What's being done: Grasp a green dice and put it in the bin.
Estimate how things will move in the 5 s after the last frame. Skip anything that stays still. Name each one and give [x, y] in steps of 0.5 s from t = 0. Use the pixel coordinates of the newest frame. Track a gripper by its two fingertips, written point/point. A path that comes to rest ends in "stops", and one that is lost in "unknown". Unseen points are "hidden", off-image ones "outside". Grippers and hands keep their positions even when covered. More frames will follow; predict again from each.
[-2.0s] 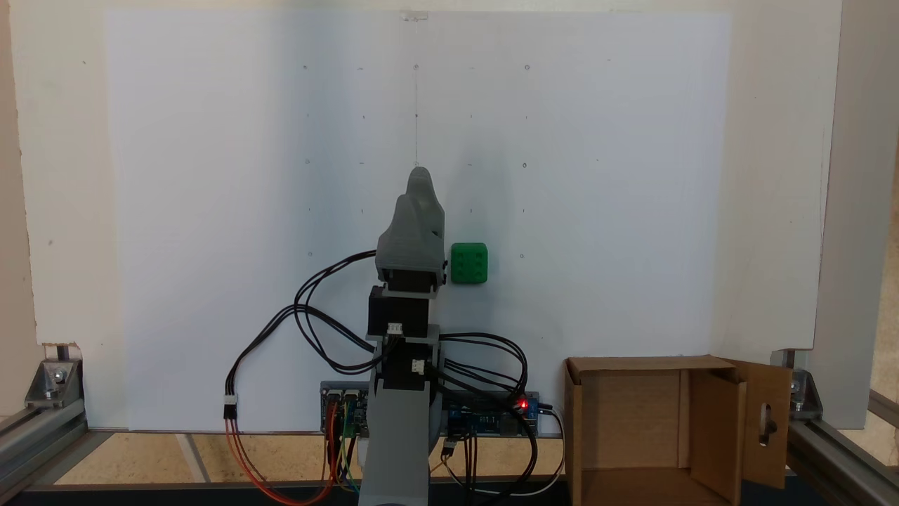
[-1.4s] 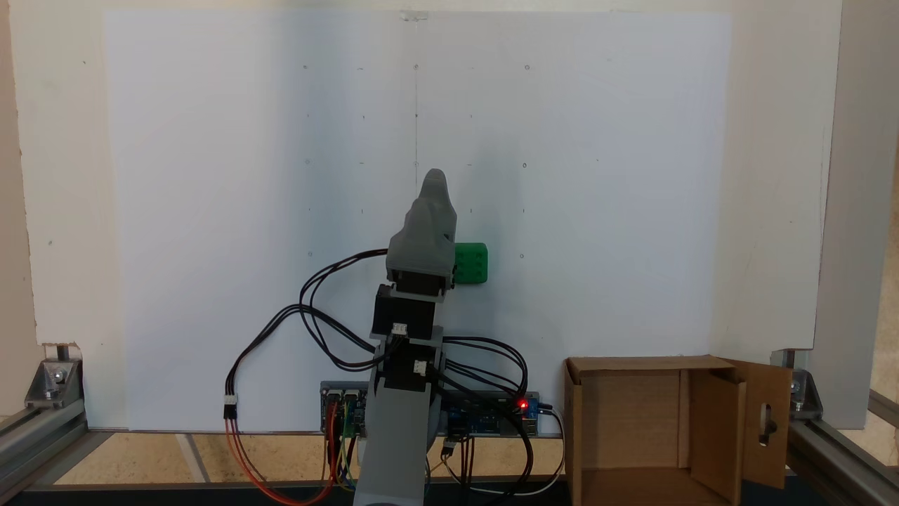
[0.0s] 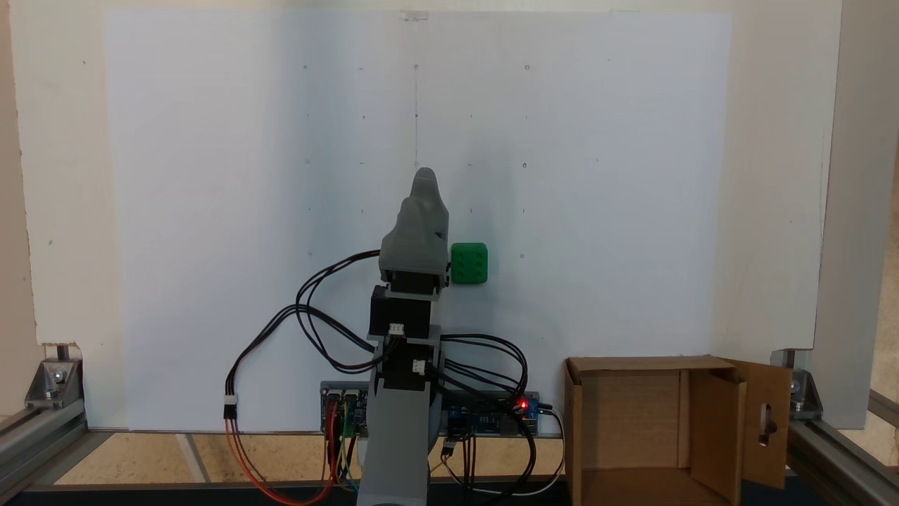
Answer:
gripper: [409, 212]/[418, 191] [407, 191]/[417, 178] [414, 115]/[421, 138] [444, 159]/[431, 207] [515, 223]/[480, 279] [514, 227]/[498, 291] [480, 244]/[471, 307] [459, 241]/[457, 304] [466, 227]/[465, 288] [464, 221]/[464, 280] [464, 219]/[464, 277]

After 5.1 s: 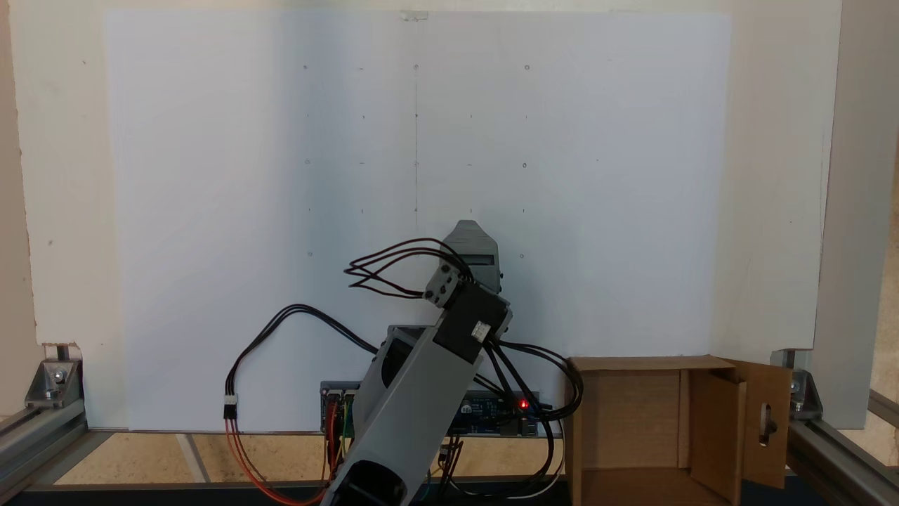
gripper: [464, 219]/[464, 276] [468, 215]/[466, 270] [472, 210]/[470, 265] [469, 217]/[467, 267] [470, 214]/[468, 265] [470, 236]/[469, 262] [491, 213]/[485, 240] [561, 254]/[541, 278] [676, 389]/[643, 395] [707, 429]/[675, 430] [770, 412]/[698, 418]

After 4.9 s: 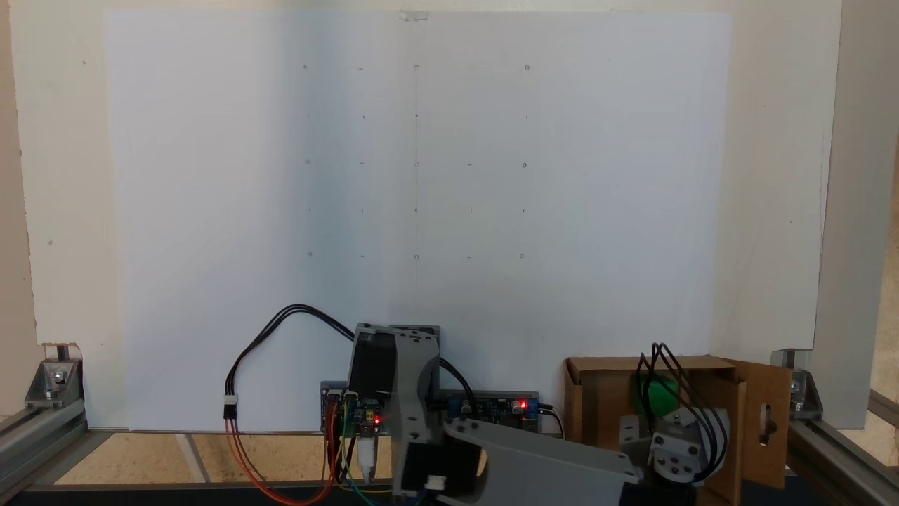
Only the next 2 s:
gripper: [750, 423]/[683, 428] [658, 220]/[598, 245] [406, 110]/[405, 152] [406, 117]/[405, 138] [407, 151]/[406, 153]

